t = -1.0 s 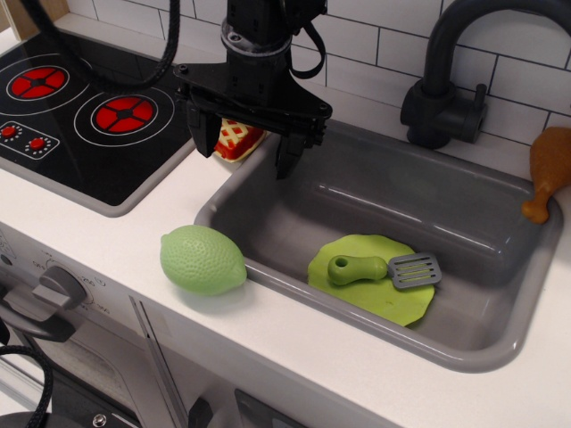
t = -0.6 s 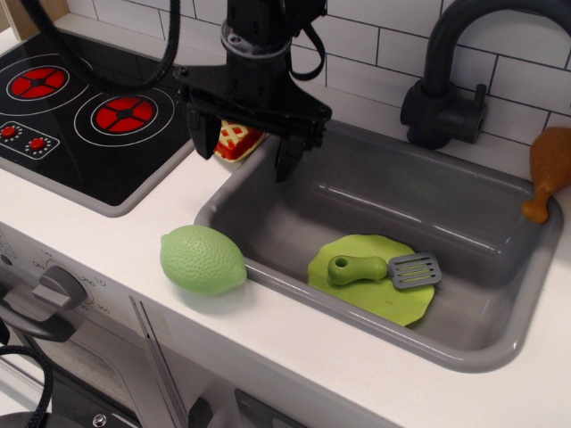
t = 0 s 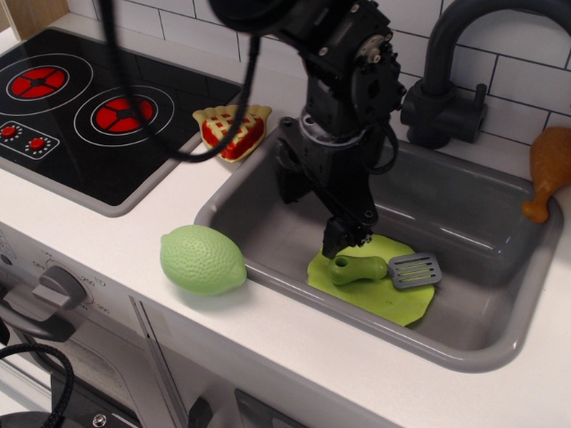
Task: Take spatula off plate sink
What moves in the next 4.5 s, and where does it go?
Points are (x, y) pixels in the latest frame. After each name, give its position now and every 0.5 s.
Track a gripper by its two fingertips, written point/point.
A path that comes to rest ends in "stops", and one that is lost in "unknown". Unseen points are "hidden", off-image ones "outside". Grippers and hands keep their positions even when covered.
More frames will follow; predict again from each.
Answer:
green-handled spatula: (385, 270) (385, 270) (385, 270) (384, 270) (388, 259) (410, 243) (446, 260) (447, 262) (448, 276) (448, 276)
black gripper: (288, 202)/(328, 257) (332, 234)/(354, 291) (339, 251)/(358, 302) (340, 267)/(354, 301) (346, 268)/(362, 291) (371, 262)/(403, 288) (411, 290)/(454, 305) (422, 289)/(469, 297) (406, 284)/(479, 296) (421, 276)/(502, 292)

